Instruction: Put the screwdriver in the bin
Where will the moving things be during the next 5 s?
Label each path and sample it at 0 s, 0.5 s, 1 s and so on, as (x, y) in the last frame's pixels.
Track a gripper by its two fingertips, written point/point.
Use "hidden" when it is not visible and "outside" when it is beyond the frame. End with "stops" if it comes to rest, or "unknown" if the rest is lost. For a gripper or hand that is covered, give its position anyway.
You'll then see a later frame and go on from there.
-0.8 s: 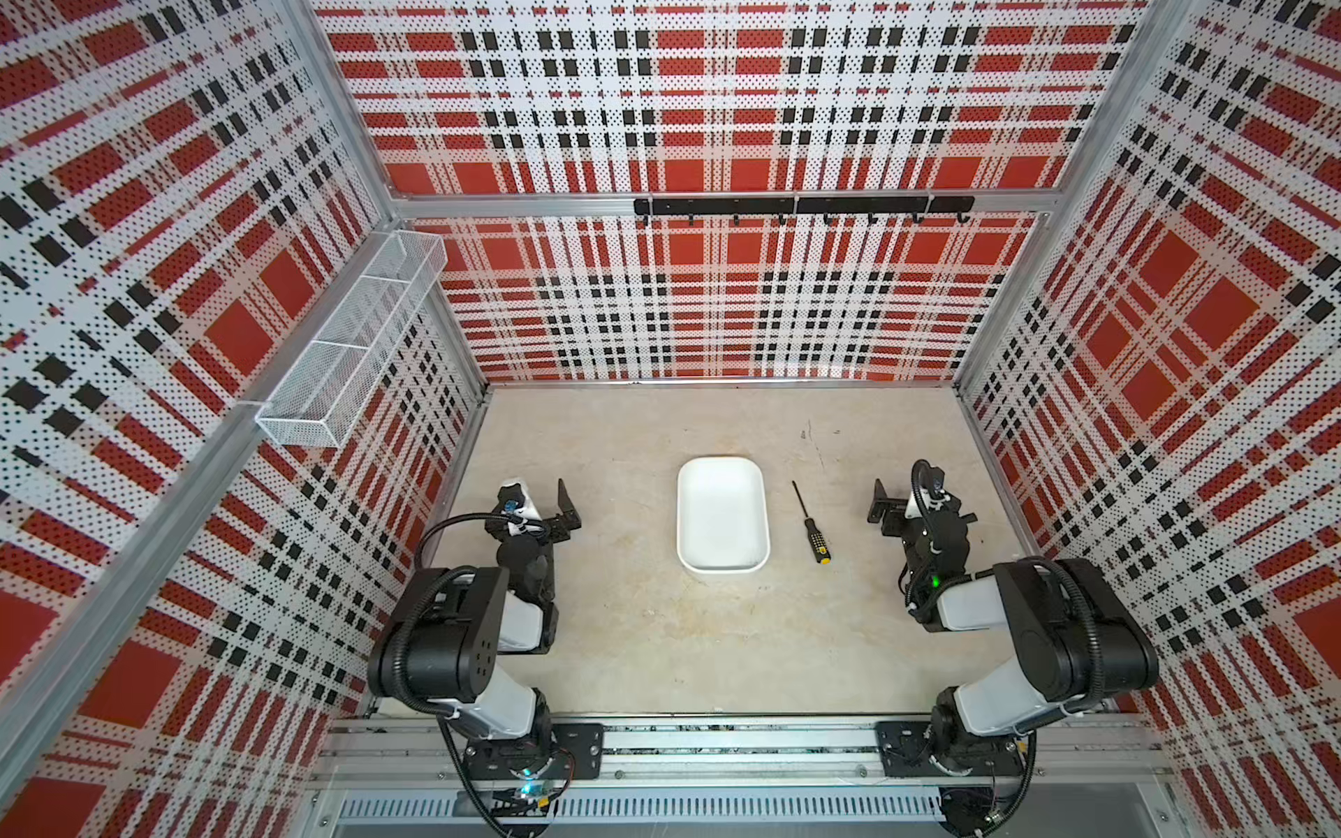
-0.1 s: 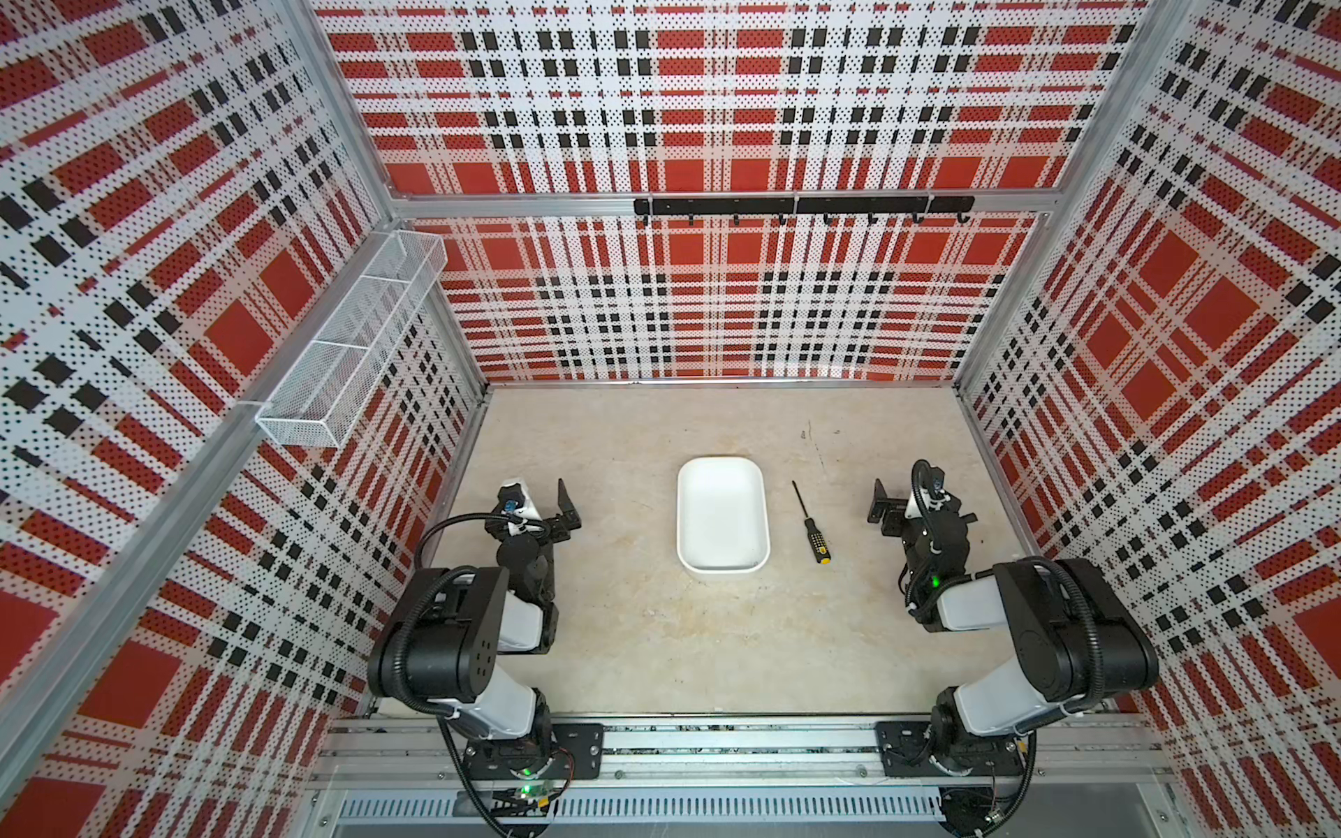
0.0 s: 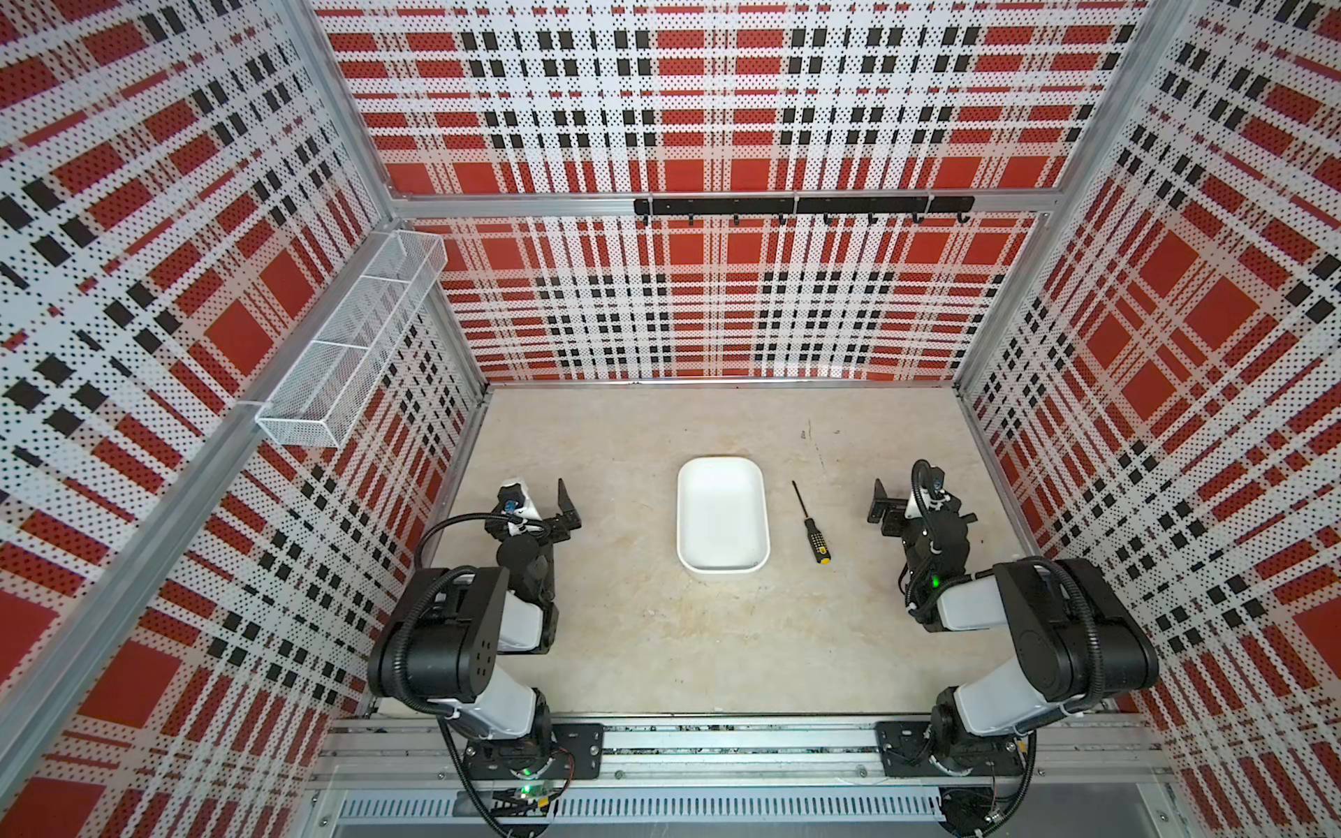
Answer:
black and yellow screwdriver: (811, 524) (811, 524) (811, 524) (811, 524) (811, 524) (811, 524) (812, 524) (813, 515) (813, 482) (772, 467) (738, 485)
left gripper: (562, 478)/(522, 482) (572, 454)/(531, 457) (596, 444)/(555, 447) (640, 464)/(603, 468) (659, 481)/(630, 484) (667, 485)/(642, 485) (668, 489)/(643, 488) (668, 489)/(643, 487) stops
right gripper: (878, 478)/(918, 480) (877, 459)/(918, 460) (858, 457)/(896, 455) (814, 494)/(842, 488) (798, 530)/(825, 525) (803, 543)/(828, 538) (807, 543)/(826, 538) (811, 534)/(823, 530) (809, 503)/(822, 500) (767, 488)/(779, 487) (732, 506)/(746, 506)

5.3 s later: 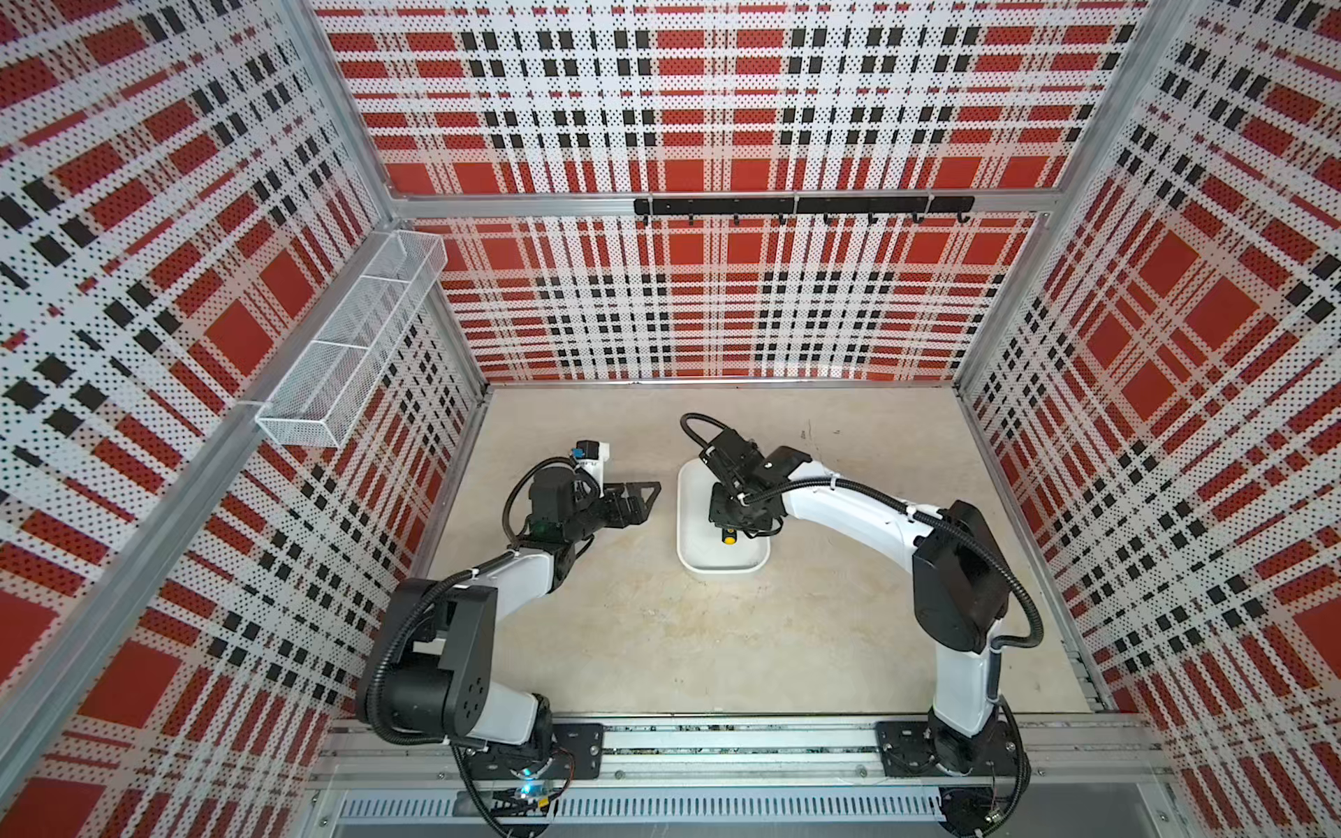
left gripper: (660, 484)/(633, 484) (660, 484)/(633, 484) (661, 486)/(634, 486) (662, 488)/(635, 488) (662, 490)/(635, 488) (662, 488)/(635, 488) (654, 478)/(622, 480) (608, 456)/(563, 462) (578, 453)/(526, 457) (572, 479)/(524, 483) (570, 489)/(525, 493)
right gripper: (721, 522)/(735, 522) (721, 532)/(734, 532) (720, 537)/(732, 537) (719, 541)/(731, 541) (717, 541)/(733, 541) (712, 538)/(735, 538) (717, 520)/(740, 520) (803, 475)/(829, 475) (888, 480)/(918, 480) (888, 497)/(920, 497) (884, 486)/(919, 487)

